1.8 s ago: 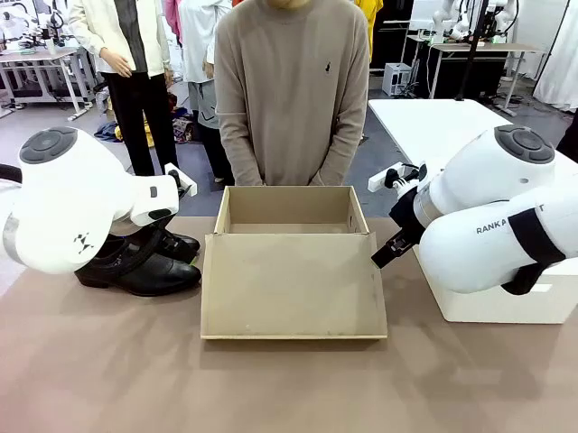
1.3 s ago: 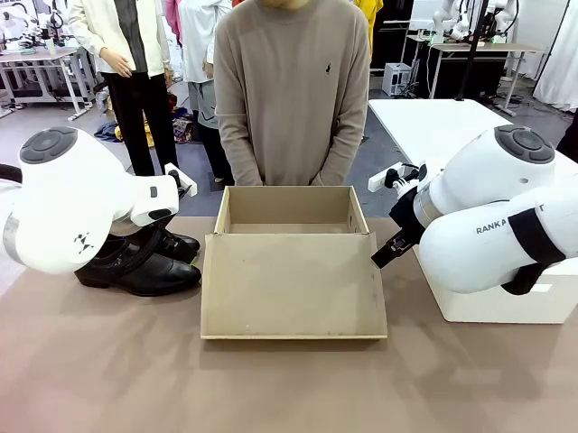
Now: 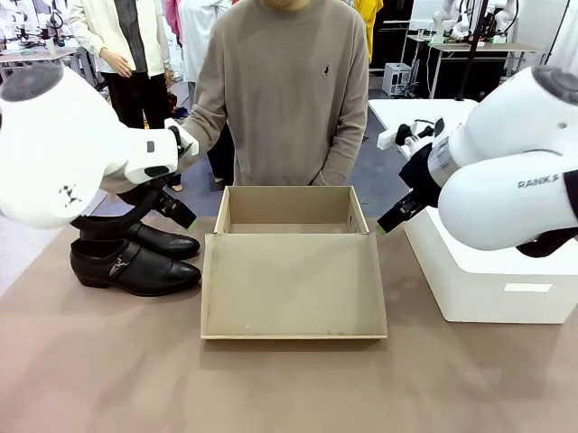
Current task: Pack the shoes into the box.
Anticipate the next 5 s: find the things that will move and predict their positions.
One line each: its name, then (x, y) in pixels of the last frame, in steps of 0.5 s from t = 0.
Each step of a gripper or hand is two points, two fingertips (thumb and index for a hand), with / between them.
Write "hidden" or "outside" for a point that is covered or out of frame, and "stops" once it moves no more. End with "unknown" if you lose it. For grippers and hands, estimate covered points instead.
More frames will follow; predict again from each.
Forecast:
white tissue paper: (492, 227) (492, 227) (492, 227) (492, 227) (492, 227) (492, 227) (492, 227) (495, 224) (495, 196) (482, 151) (433, 143)
hand on the left: outside outside outside (216, 189)/(203, 196) outside outside outside outside outside (395, 130)/(409, 167) (351, 122)/(354, 137)
hand on the right: outside outside outside outside outside outside (398, 161)/(412, 173) (464, 175)/(482, 181) (491, 144)/(508, 145) (474, 71)/(487, 72) (423, 84)/(436, 89)
robot's left gripper: (190, 225)/(158, 204) (183, 203)/(152, 179) (183, 188)/(163, 158) (185, 176)/(176, 144) (166, 180)/(161, 149) (153, 177)/(147, 149) (154, 178)/(148, 149) (153, 178)/(147, 149) (138, 177)/(135, 146) (102, 177)/(113, 145) (81, 175)/(99, 147)
robot's right gripper: (411, 204)/(381, 226) (418, 189)/(389, 212) (417, 171)/(394, 197) (417, 157)/(404, 185) (417, 156)/(409, 185) stops

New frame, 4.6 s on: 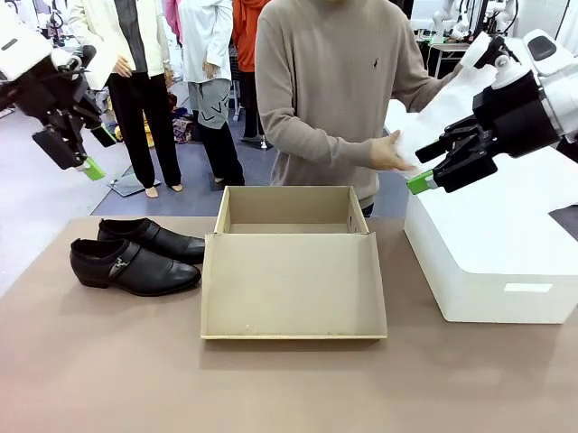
white tissue paper: (479, 146) (422, 142) (357, 187) (311, 222) (301, 230) (304, 225) (308, 220) (303, 210) (298, 200) (294, 193) (291, 208)
hand on the left: (399, 132)/(413, 167) (340, 119)/(340, 130) (290, 146)/(279, 161) (251, 161)/(239, 177) (245, 156)/(241, 168) (254, 183)/(247, 193) (247, 261)/(234, 275) (257, 245)/(246, 258) (268, 229)/(257, 241) (279, 214)/(270, 226) (293, 175)/(291, 200)
hand on the right: (471, 70)/(484, 72) (411, 88)/(424, 93) (376, 147)/(382, 160) (342, 199)/(347, 212) (325, 193)/(332, 202) (327, 152)/(332, 162) (322, 156)/(337, 161) (321, 159)/(335, 166) (320, 161)/(332, 172) (318, 179)/(329, 192) (313, 246)/(320, 258)
robot's left gripper: (96, 176)/(110, 144) (81, 176)/(99, 148) (82, 174)/(99, 147) (88, 177)/(105, 151) (98, 183)/(112, 159) (105, 202)/(119, 179) (106, 202)/(120, 180) (111, 203)/(123, 181) (122, 204)/(131, 185) (125, 214)/(133, 196) (126, 220)/(136, 203)

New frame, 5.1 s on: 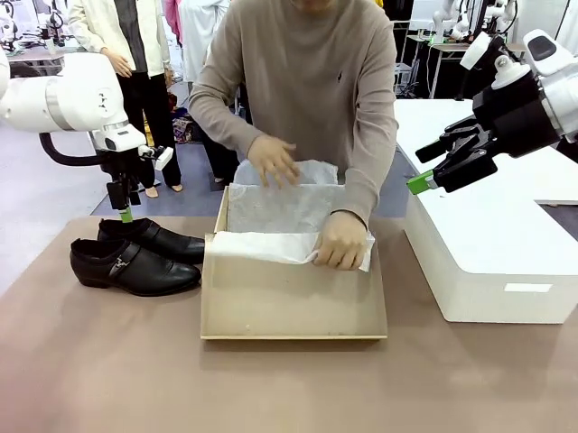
black leather shoe: (152, 241) (152, 241) (152, 241) (152, 241) (152, 241) (152, 241) (152, 239) (152, 238) (150, 235) (136, 213) (129, 192)
white tissue paper: (291, 219) (285, 251) (282, 262) (280, 265) (287, 272) (291, 271) (294, 266) stops
hand on the left: (295, 147)/(297, 178) (294, 160)/(288, 170) (302, 207)/(292, 227) (294, 228)/(276, 243) (263, 234)/(235, 251) (242, 247)/(238, 268) (254, 220)/(246, 238) (265, 192)/(255, 207) (261, 188)/(260, 200) (272, 181)/(261, 194) (318, 149)/(312, 160)
hand on the right: (314, 252)/(317, 264) (317, 296)/(319, 311) (308, 313)/(312, 330) (296, 315)/(302, 331) (315, 238)/(315, 252) (333, 229)/(345, 232) (315, 234)/(327, 241) (298, 239)/(310, 250) (312, 198)/(319, 207) (312, 174)/(320, 188) (384, 183)/(394, 193)
robot's left gripper: (126, 221)/(136, 205) (126, 227)/(136, 211) (126, 230)/(136, 214) (129, 229)/(138, 213) (130, 233)/(139, 217) (131, 237)/(141, 223) (133, 237)/(137, 231) (134, 234)/(135, 233) (131, 229)/(131, 228) (116, 207)/(116, 206) (108, 182)/(108, 182)

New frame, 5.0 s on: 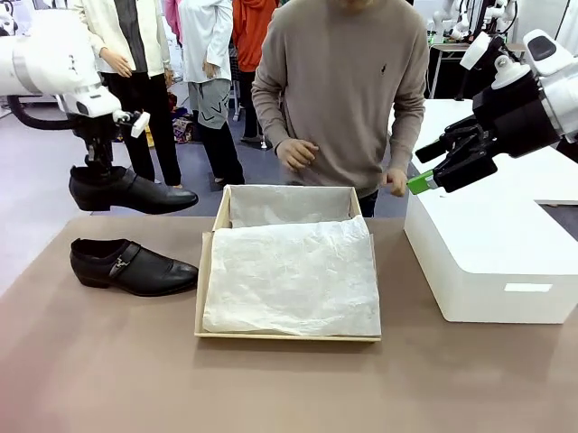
black leather shoe: (129, 192) (126, 170) (152, 166) (163, 166) (173, 166) (218, 165) (242, 171) (260, 177) (264, 179) (269, 180) (274, 182)
hand on the left: (318, 149)/(312, 160) (310, 168)/(304, 180) outside outside outside outside outside outside outside outside outside
hand on the right: (384, 183)/(394, 193) (373, 200)/(378, 208) outside outside outside outside outside outside outside outside outside
robot's left gripper: (108, 182)/(108, 182) (106, 160)/(106, 160) (129, 157)/(130, 156) (128, 159)/(128, 158) (148, 156)/(148, 156) (192, 157)/(192, 157) (222, 162)/(222, 162) (236, 168)/(236, 168) (240, 167)/(240, 166) (240, 169)/(240, 169) (245, 170)/(245, 169)

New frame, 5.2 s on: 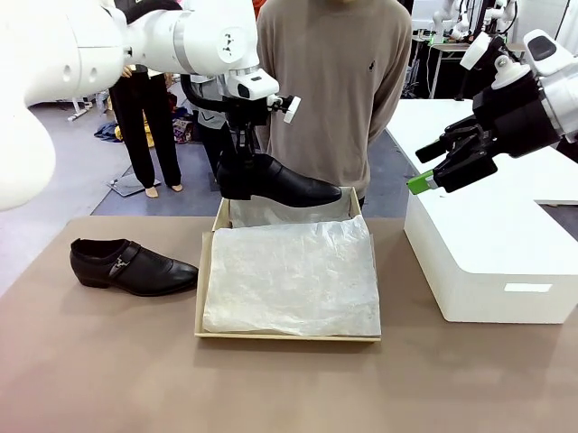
black leather shoe: (275, 182) (286, 188) (288, 196) (288, 203) (288, 209) (288, 214) (286, 219) (282, 225) stops
robot's left gripper: (252, 171)/(252, 171) (263, 176)/(264, 176) (266, 186)/(266, 185) (265, 194)/(265, 193) (265, 200)/(265, 199) (264, 208)/(264, 207) (265, 208)/(265, 204) (261, 199)/(263, 187) (250, 190)/(254, 175) (258, 191)/(261, 175) (255, 188)/(259, 172)

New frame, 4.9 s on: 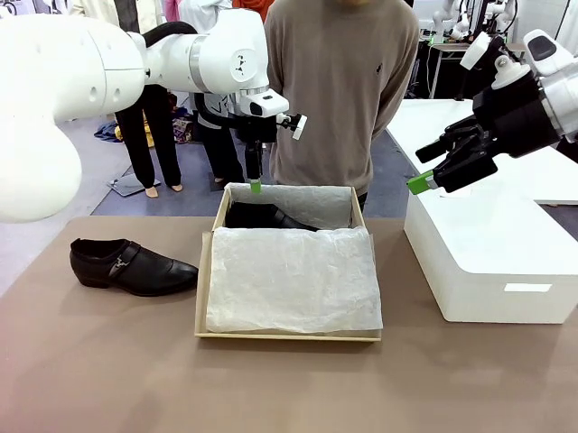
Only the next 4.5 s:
hand on the left: outside outside (258, 195)/(256, 208) (261, 220)/(253, 229) (257, 214)/(246, 224) (250, 200)/(238, 213) (243, 186)/(231, 201) (242, 180)/(233, 190) (243, 183)/(236, 189) (247, 202)/(238, 207)
hand on the right: outside outside (309, 160)/(309, 170) (304, 217)/(310, 226) (303, 221)/(308, 234) (303, 213)/(307, 229) (303, 204)/(305, 225) (316, 190)/(318, 204) (331, 182)/(333, 191) (336, 195)/(337, 212)
robot's left gripper: (257, 190)/(260, 174) (232, 181)/(239, 162) (175, 194)/(185, 171) (147, 197)/(158, 175) (148, 198)/(159, 175) (148, 198)/(159, 175) (138, 197)/(149, 175) (100, 212)/(114, 189) (92, 230)/(108, 206) (94, 230)/(109, 206)

